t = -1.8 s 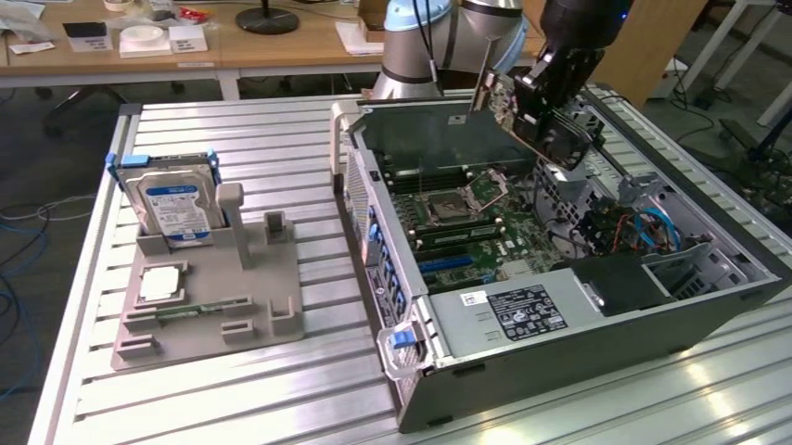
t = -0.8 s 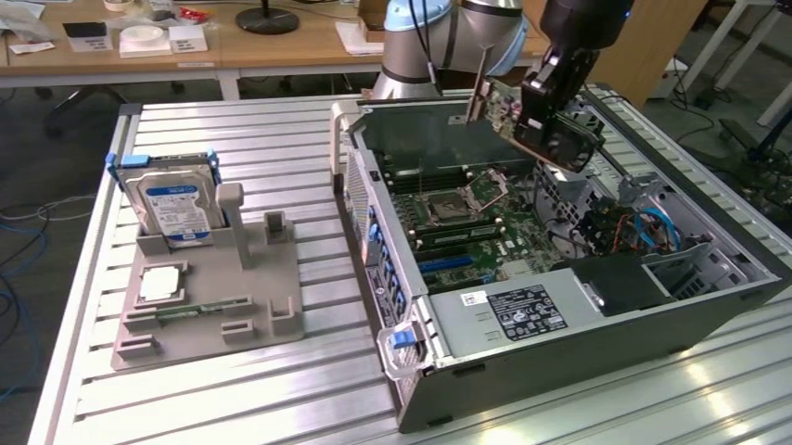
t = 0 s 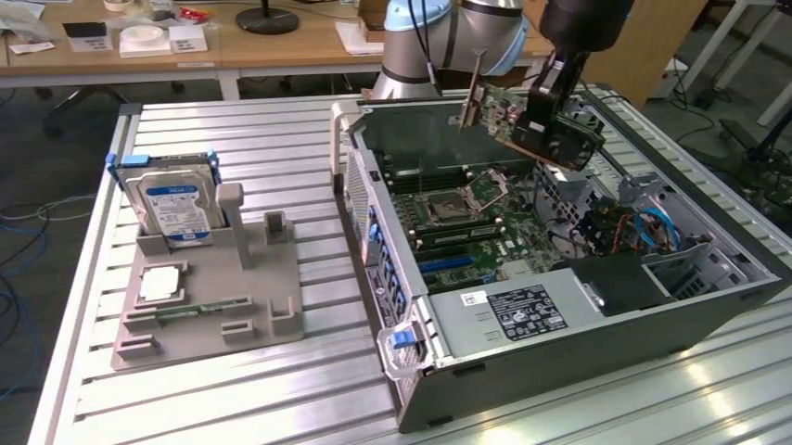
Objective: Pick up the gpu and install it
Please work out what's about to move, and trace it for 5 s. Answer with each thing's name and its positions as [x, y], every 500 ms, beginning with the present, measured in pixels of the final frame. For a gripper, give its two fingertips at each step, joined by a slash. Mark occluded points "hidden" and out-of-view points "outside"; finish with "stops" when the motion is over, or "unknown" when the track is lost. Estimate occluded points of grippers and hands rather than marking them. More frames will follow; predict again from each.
graphics card: [531, 126] [530, 127] [528, 128] [527, 129] [526, 130] [524, 131] [523, 132] [521, 133] [520, 133] [519, 135] [513, 140]
gripper: [537, 137]/[532, 144] [536, 137]/[532, 145] [535, 137]/[532, 145] [533, 138]/[532, 146] [532, 138]/[532, 147] [530, 139]/[531, 148] [529, 139]/[531, 148] [527, 139]/[531, 149] [526, 140]/[531, 149] [524, 141]/[530, 150] [519, 146]/[525, 155]

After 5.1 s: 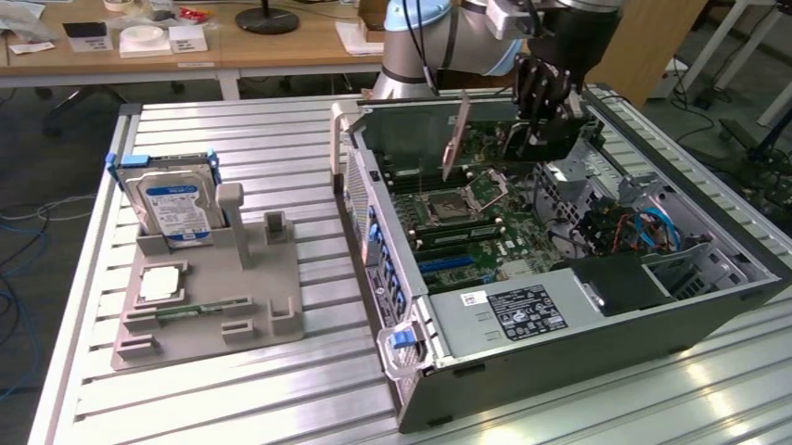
graphics card: [512, 141] [508, 146] [505, 152] [501, 159] [497, 165] [493, 172] [488, 179] [483, 184] [478, 189] [475, 193] [471, 198]
gripper: [518, 147]/[524, 157] [516, 152]/[522, 162] [514, 155]/[520, 165] [505, 159]/[510, 169] [504, 167]/[510, 177] [503, 176]/[509, 186] [499, 181]/[505, 191] [497, 185]/[503, 195] [488, 190]/[493, 200] [484, 192]/[489, 202] [481, 196]/[486, 206]

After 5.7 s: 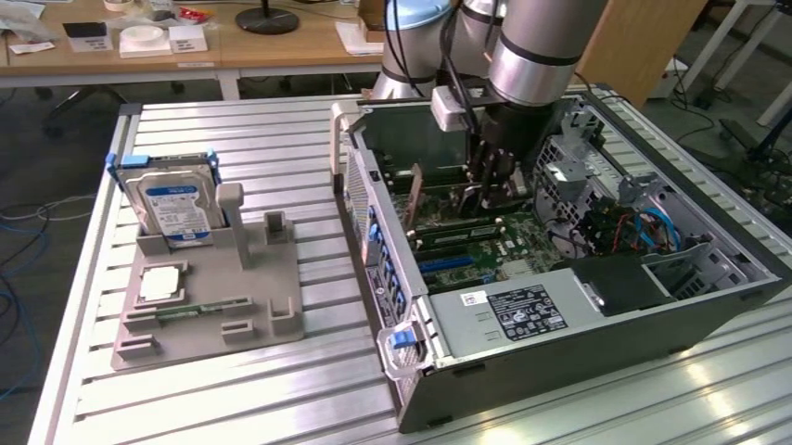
graphics card: [467, 204] [465, 208] [464, 213] [462, 217] [461, 222] [460, 227] [459, 232] [457, 236] [455, 240] stops
gripper: [474, 203]/[479, 214] [474, 208]/[479, 218] [474, 213]/[479, 224] [470, 218]/[475, 229] [469, 223]/[474, 234] [467, 227]/[472, 238] [467, 233]/[471, 243] [465, 237]/[470, 248] [461, 241]/[466, 252] stops

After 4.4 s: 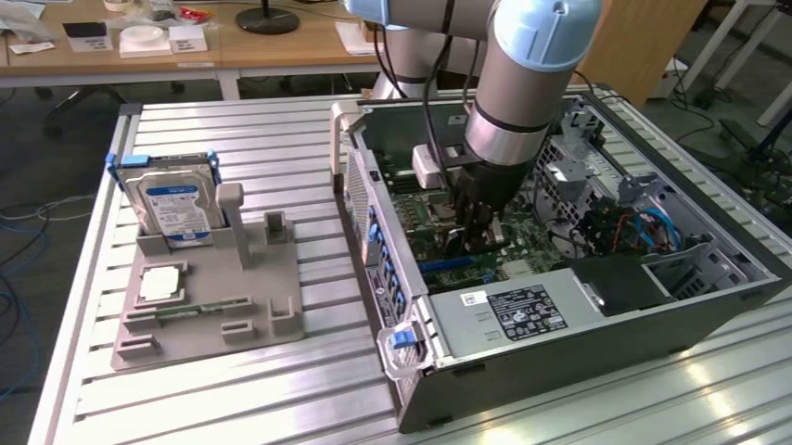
gripper: [459, 243]/[464, 254] [457, 244]/[462, 255] [455, 245]/[459, 256] [453, 247]/[458, 258] [453, 248]/[457, 259] [452, 250]/[457, 261] [452, 251]/[456, 262] stops

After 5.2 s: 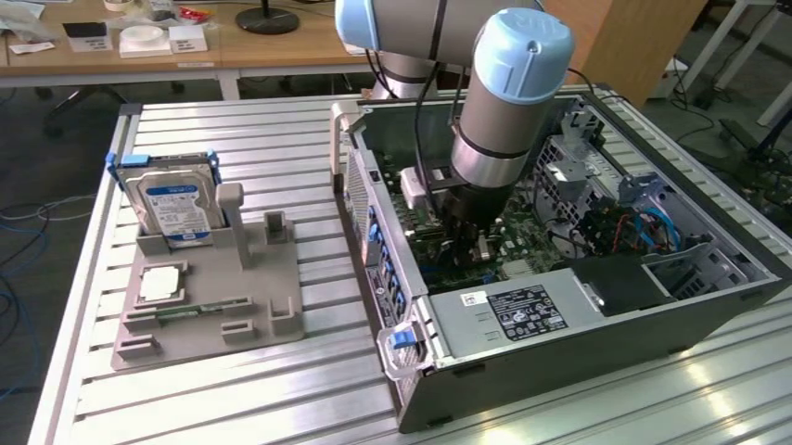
gripper: [449, 258]/[453, 269] [448, 258]/[453, 269] [448, 258]/[452, 269] [448, 255]/[454, 270] [450, 248]/[457, 263] [453, 239]/[460, 254] [456, 231]/[462, 246] [459, 222]/[465, 237] [460, 226]/[464, 233] stops

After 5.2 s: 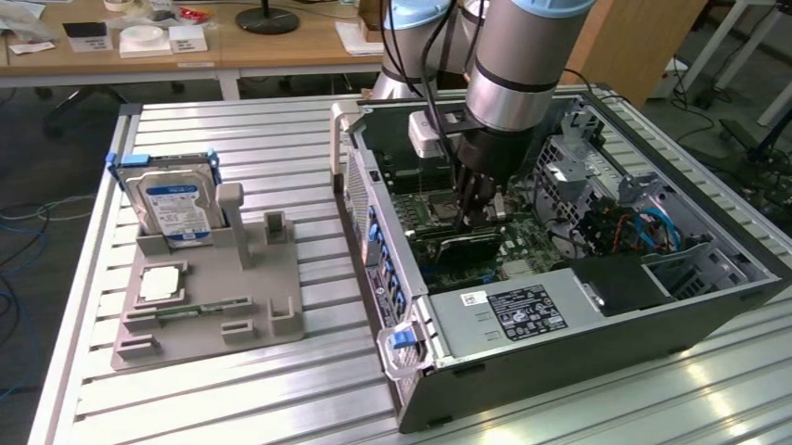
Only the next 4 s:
gripper: [462, 229]/[462, 230] [462, 229]/[462, 230] [462, 229]/[462, 230] [458, 230]/[458, 230] [450, 231]/[450, 232] [441, 233]/[442, 234] [439, 236]/[440, 236] [436, 238]/[437, 238] [434, 240]/[434, 241]

